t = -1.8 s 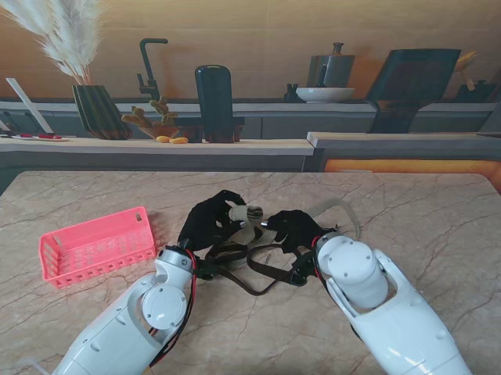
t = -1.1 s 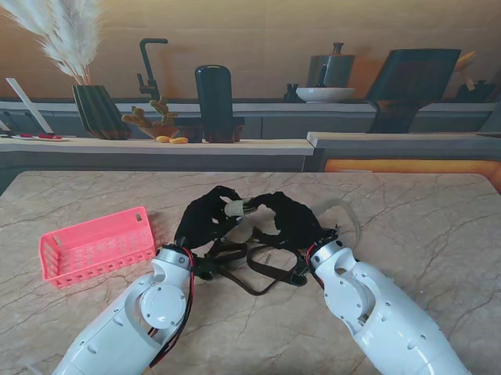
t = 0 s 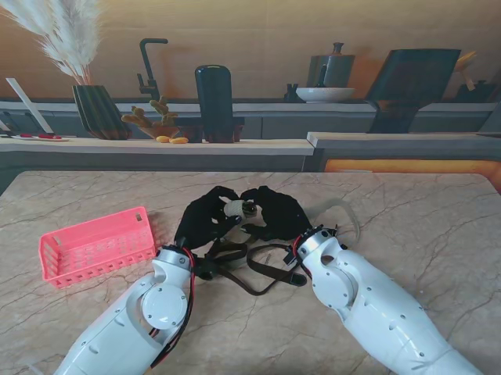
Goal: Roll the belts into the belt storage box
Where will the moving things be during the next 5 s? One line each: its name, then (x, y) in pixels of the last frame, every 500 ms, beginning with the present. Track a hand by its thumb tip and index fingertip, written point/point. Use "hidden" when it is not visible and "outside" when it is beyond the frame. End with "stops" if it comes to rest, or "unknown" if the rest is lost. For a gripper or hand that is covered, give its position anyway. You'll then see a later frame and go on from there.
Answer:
beige woven belt: (241, 218) (241, 218) (243, 213) (254, 202) (255, 201) (255, 202) (255, 206) (254, 210) (249, 215) (245, 221) (240, 220)
left hand: (240, 219)/(239, 200) (239, 219)/(239, 202) (237, 209)/(237, 191) (236, 216)/(241, 199) (238, 217)/(244, 197) (240, 219)/(248, 195) (243, 221)/(253, 193) (247, 226)/(261, 202) (245, 228)/(255, 205) (243, 230)/(250, 207) (239, 226)/(242, 204)
right hand: (243, 228)/(241, 197) (239, 226)/(240, 199) (240, 220)/(253, 193) (250, 200)/(266, 180) (256, 192)/(270, 183) (262, 185)/(273, 187) (261, 190)/(272, 195) (261, 191)/(270, 198) (255, 199)/(262, 204) (249, 207)/(255, 209) (251, 217)/(256, 211)

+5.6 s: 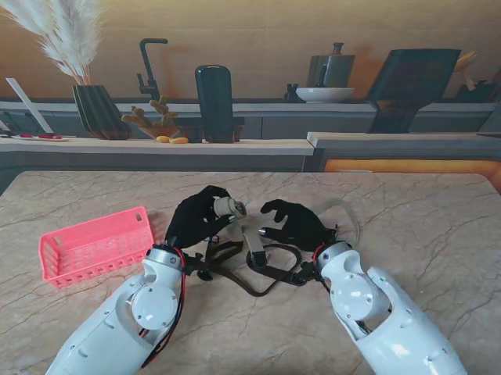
beige woven belt: (234, 216) (236, 218) (239, 220) (241, 221) (252, 209) (259, 197) (259, 194) (259, 192) (259, 191) (258, 193) (257, 196)
left hand: (233, 218)/(230, 198) (235, 219)/(233, 198) (238, 220)/(235, 199) (240, 216)/(238, 195) (241, 213)/(239, 193) (246, 222)/(239, 200) (248, 227)/(241, 202) (244, 226)/(242, 199) (240, 226)/(243, 195) (237, 224)/(244, 194) (235, 223)/(245, 193)
right hand: (261, 231)/(262, 210) (251, 230)/(255, 206) (241, 228)/(247, 202) (237, 225)/(247, 198) (251, 206)/(266, 191) (261, 188)/(277, 184) (262, 184)/(279, 182) (264, 183)/(280, 182) (266, 183)/(281, 182) (268, 184)/(279, 188) (267, 186)/(276, 195)

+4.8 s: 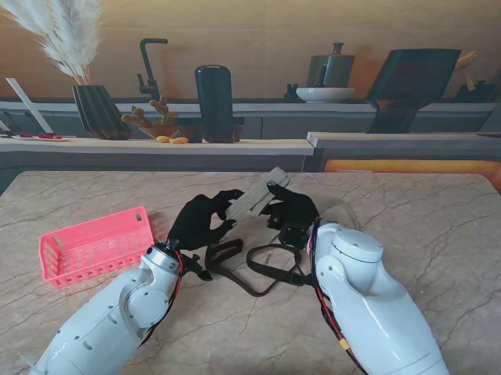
beige woven belt: (258, 195) (255, 200) (252, 205) (249, 210) (247, 212) (244, 215) (243, 218) (241, 220) (236, 222) (233, 218) (232, 211)
left hand: (234, 223)/(244, 194) (236, 224)/(247, 193) (238, 225)/(250, 192) (240, 228)/(253, 193) (241, 230)/(254, 199) (242, 234)/(254, 204) (243, 236)/(253, 207) (242, 234)/(249, 207) (240, 229)/(243, 205) (238, 225)/(238, 202) (238, 223)/(236, 199)
right hand: (268, 184)/(278, 192) (264, 189)/(272, 199) (260, 194)/(265, 205) (258, 194)/(262, 207) (257, 193)/(261, 207) (253, 199)/(256, 210) (247, 202)/(253, 212) (244, 206)/(250, 218) (245, 211)/(246, 227) (251, 221)/(250, 222) (257, 234)/(256, 207)

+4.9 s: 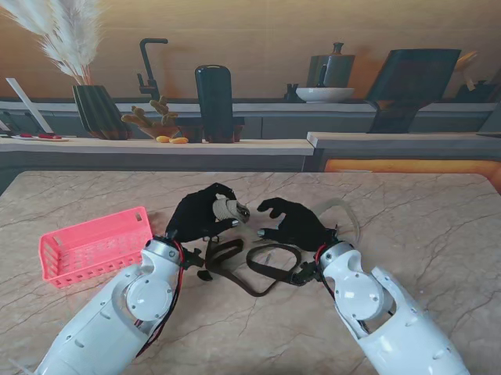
beige woven belt: (231, 211) (236, 212) (240, 214) (239, 214) (241, 214) (246, 214) (248, 214) (248, 213) (246, 213) (245, 213) (236, 212)
left hand: (236, 223)/(235, 198) (243, 223)/(240, 200) (245, 223)/(241, 200) (244, 223)/(239, 200) (245, 220)/(239, 197) (248, 218)/(238, 192) (251, 218)/(238, 194) (251, 220)/(239, 194) (252, 223)/(238, 196) (253, 226)/(238, 198) (244, 227)/(230, 198)
right hand: (259, 233)/(258, 209) (250, 237)/(246, 202) (245, 233)/(244, 201) (241, 231)/(243, 201) (241, 227)/(246, 198) (243, 218)/(253, 193) (241, 214)/(256, 191) (241, 212)/(256, 190) (240, 214)/(256, 191) (240, 217)/(255, 192) (241, 219)/(254, 194)

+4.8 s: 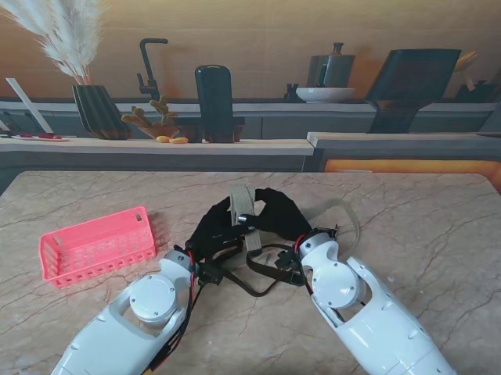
beige woven belt: (244, 213) (223, 211) (201, 209) (165, 206) (122, 223) (113, 232) (121, 233) (127, 235) (132, 238) stops
left hand: (253, 227)/(237, 199) (228, 227)/(217, 197) (204, 226)/(197, 195) (164, 223)/(161, 191) (119, 238)/(118, 208) (109, 246)/(109, 216) (120, 245)/(116, 219) (130, 246)/(119, 226) (137, 244)/(122, 231) (138, 232)/(124, 226) (153, 229)/(144, 214)
right hand: (240, 218)/(254, 193) (245, 220)/(254, 196) (250, 223)/(254, 198) (253, 226)/(254, 202) (253, 228)/(254, 206) (252, 228)/(254, 207) (253, 228)/(255, 208) (254, 228)/(255, 208) stops

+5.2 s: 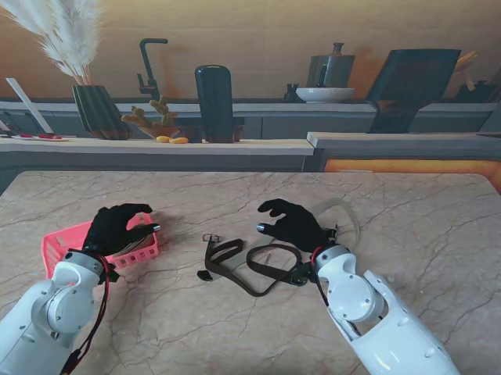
beige woven belt: (297, 230) (297, 230) (297, 230) (297, 230) (297, 230) (297, 230) (297, 230) (299, 229) (298, 229) (290, 229) (280, 230)
left hand: (159, 227)/(151, 210) (196, 233)/(194, 216) (218, 228)/(218, 213) (219, 224)/(219, 210) (219, 225)/(219, 211) (219, 224)/(219, 211) (219, 224)/(219, 210) (218, 224)/(219, 210) (218, 224)/(219, 210) (227, 225)/(226, 207) (239, 226)/(235, 204)
right hand: (258, 227)/(259, 209) (261, 237)/(261, 216) (296, 246)/(291, 226) (315, 256)/(311, 226) (314, 257)/(313, 224) (314, 257)/(316, 227) (317, 263)/(312, 238) (323, 259)/(315, 237) (317, 255)/(315, 236) (298, 241)/(300, 224) (275, 224)/(281, 208)

